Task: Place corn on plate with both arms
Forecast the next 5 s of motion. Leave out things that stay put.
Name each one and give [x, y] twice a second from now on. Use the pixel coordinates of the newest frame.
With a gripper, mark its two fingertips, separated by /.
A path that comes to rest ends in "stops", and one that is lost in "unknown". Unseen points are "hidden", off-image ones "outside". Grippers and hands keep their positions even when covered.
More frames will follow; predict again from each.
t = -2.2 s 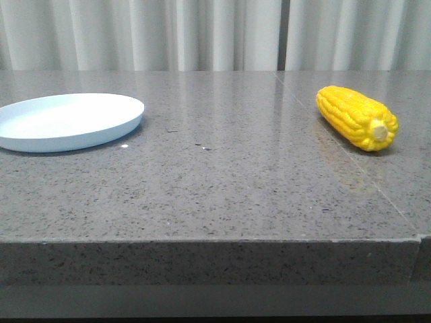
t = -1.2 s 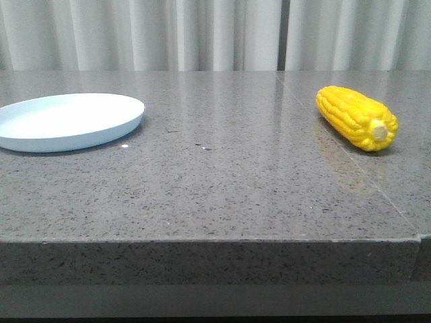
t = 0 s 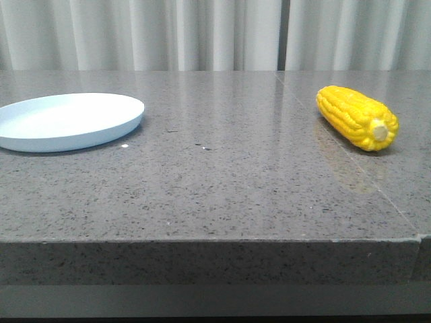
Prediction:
light blue plate: [66, 122] [66, 122] [66, 122] [66, 122] [66, 122] [66, 122] [82, 112] [129, 117] [195, 135] stops
left gripper: outside outside outside outside outside [36, 130]/[30, 131] [33, 104]/[24, 104] [69, 101]/[58, 102] [134, 118]/[122, 122] [74, 73]/[44, 74] outside

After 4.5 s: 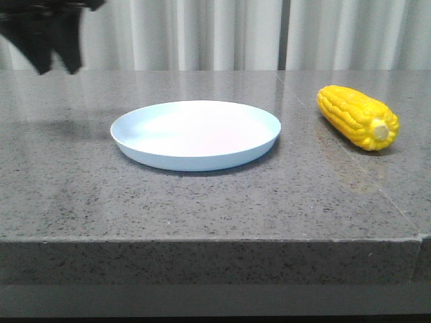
yellow corn cob: [358, 118] [358, 118] [358, 118] [358, 118] [358, 118] [358, 114] [340, 81] [266, 39] [216, 119] [209, 121] [209, 121]
right gripper: outside outside outside outside [369, 46]/[429, 46] [319, 112]/[382, 112] [309, 83]/[355, 76] [235, 42]/[278, 33] [189, 115]/[236, 104] [189, 48]/[245, 45] outside

